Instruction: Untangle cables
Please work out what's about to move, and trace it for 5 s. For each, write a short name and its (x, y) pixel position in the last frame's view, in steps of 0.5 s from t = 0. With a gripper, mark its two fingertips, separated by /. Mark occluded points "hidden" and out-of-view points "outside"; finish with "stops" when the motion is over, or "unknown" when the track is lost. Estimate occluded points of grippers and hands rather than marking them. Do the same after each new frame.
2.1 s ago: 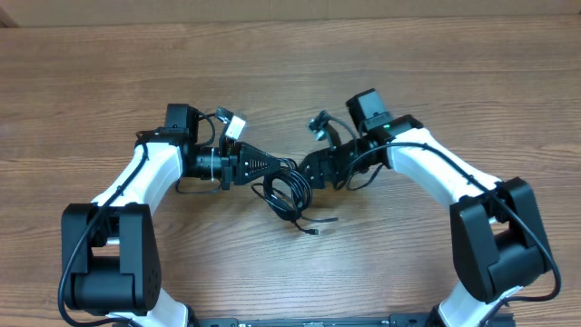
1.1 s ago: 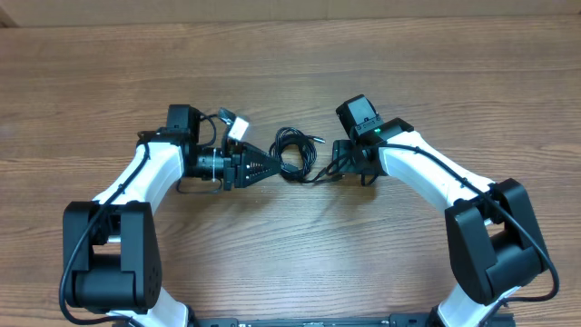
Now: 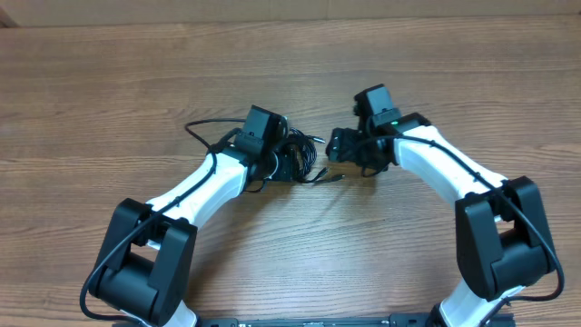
robot's left gripper: (281, 165)/(298, 166) (293, 165)/(305, 167) (299, 159)/(304, 160) (308, 145)/(308, 145) (320, 144)/(320, 143) (317, 157)/(317, 157) (314, 142)/(314, 142) (301, 160)/(301, 160) (279, 153)/(289, 152) (268, 161)/(283, 159) (280, 155)/(288, 155)
robot's right gripper: (333, 150)/(364, 159) (348, 145)/(381, 158) stops

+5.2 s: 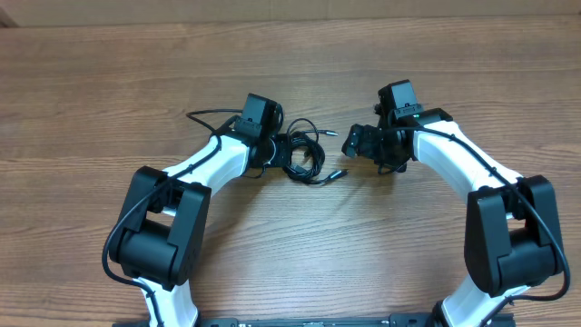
black cable bundle: (305, 156) (299, 159) (290, 163) (290, 177) (287, 185) (284, 187) (283, 189) (283, 189) (283, 189) (283, 188) (284, 183)
robot's left gripper: (285, 155)/(285, 155) (282, 149)/(283, 149) (279, 150)/(279, 151) (279, 163)/(279, 164) (276, 169)/(276, 169) (276, 169)/(276, 169) (276, 169)/(276, 169) (276, 169)/(276, 169) stops
robot's right gripper: (346, 149)/(379, 161) (334, 150)/(362, 161) (319, 146)/(334, 156) (320, 149)/(334, 163) (325, 165)/(338, 174) (306, 185)/(316, 189) (304, 181)/(313, 186) (310, 175)/(323, 178) (314, 167)/(331, 166) (311, 171)/(331, 167) (314, 173)/(334, 170)

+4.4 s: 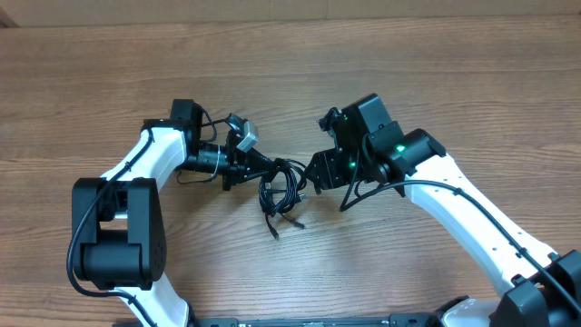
black cable bundle: (283, 189) (284, 184) (284, 179) (285, 174) (290, 171) (292, 170) stops
robot's left gripper: (275, 169)/(275, 169) (276, 167)/(276, 167) (277, 156)/(277, 156) stops
robot's right gripper: (310, 173)/(329, 169) (311, 175)/(331, 172) (312, 164)/(335, 157) (306, 148)/(326, 142) (335, 139)/(336, 139) (375, 126)/(375, 125) (335, 171)/(363, 160) (309, 150)/(333, 142) (315, 137)/(336, 133) (325, 132)/(345, 130) (316, 137)/(333, 137)

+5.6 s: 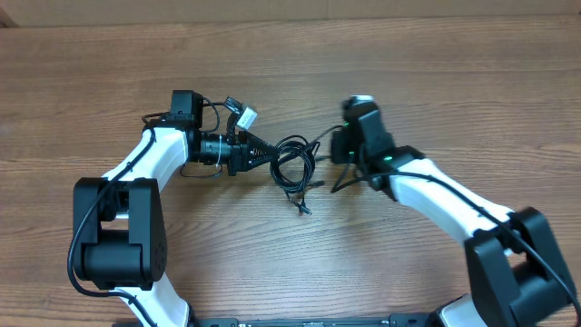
black cable bundle: (297, 166) (315, 148) (303, 153) (306, 150) (306, 150) (306, 150) (304, 152) (294, 159) (290, 156) (298, 160) (307, 162)
robot's left gripper: (278, 153)/(278, 154) (277, 152)/(277, 152) (271, 148)/(272, 149) (264, 147)/(271, 150) (262, 149)/(273, 151) (278, 149)/(291, 151) (288, 151)/(288, 151) (275, 155)/(275, 155) (274, 147)/(274, 147) (287, 151)/(287, 151) (295, 157)/(295, 157)
robot's right gripper: (345, 136)/(345, 136) (381, 136)/(381, 136) (345, 148)/(345, 148) (327, 147)/(327, 147) (329, 145)/(329, 145) (330, 147)/(330, 147) (331, 149)/(331, 149) (326, 153)/(326, 153) (311, 151)/(327, 154) (314, 168)/(332, 172) (326, 163)/(346, 169)

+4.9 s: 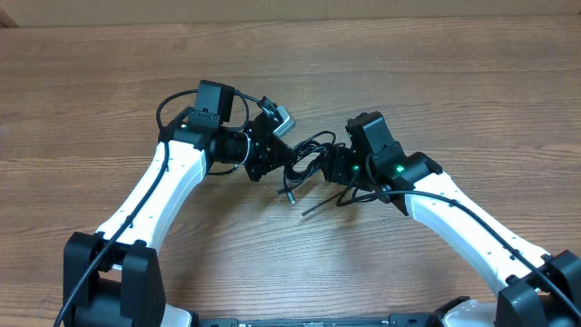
black cable bundle: (307, 163) (307, 160) (307, 156) (310, 162) (308, 159) (304, 158) (298, 150) (284, 138) (285, 138) (287, 140) (291, 142)
robot's left gripper: (295, 157)/(295, 157) (294, 151)/(294, 151) (294, 147)/(294, 147) (300, 154)/(300, 154) (291, 152)/(291, 152) (285, 154)/(285, 154) (272, 140)/(272, 140) (261, 134)/(261, 134) (263, 134)/(263, 134) (263, 136)/(263, 136) (270, 140)/(270, 140)
robot's right gripper: (327, 163)/(345, 169) (320, 159)/(338, 165) (312, 169)/(323, 173) (314, 175)/(321, 178) (363, 175)/(368, 178) (369, 168)/(387, 175) (345, 161)/(367, 165) (331, 141)/(349, 144) (320, 135)/(339, 136) (317, 130)/(336, 130) (317, 127)/(334, 128)

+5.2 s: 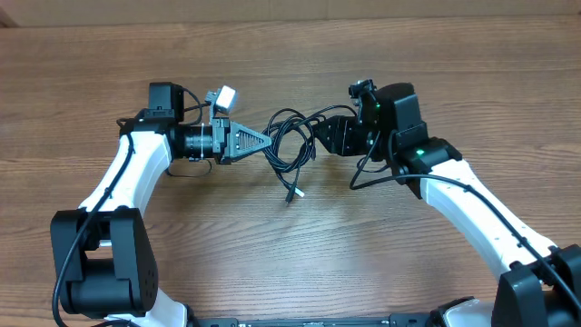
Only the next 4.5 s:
black cable bundle: (292, 144) (297, 147) (309, 151) (303, 156) (283, 163) (265, 169) (264, 169) (264, 170) (266, 175) (265, 176)
robot's left gripper: (271, 141)/(271, 141) (277, 144)/(277, 144) (280, 146)/(280, 146) (277, 147)/(277, 147) (255, 163)/(256, 163) (228, 178)/(251, 170) (208, 170)/(225, 164) (225, 188)/(245, 182) (239, 179)/(240, 178) (238, 179)/(241, 178)
robot's right gripper: (317, 128)/(334, 129) (322, 131)/(339, 132) (336, 142)/(355, 144) (361, 147)/(379, 151) (343, 156)/(357, 160) (319, 170)/(333, 172) (293, 167)/(306, 168) (277, 190)/(287, 193) (267, 195)/(284, 200) (261, 192)/(278, 199)

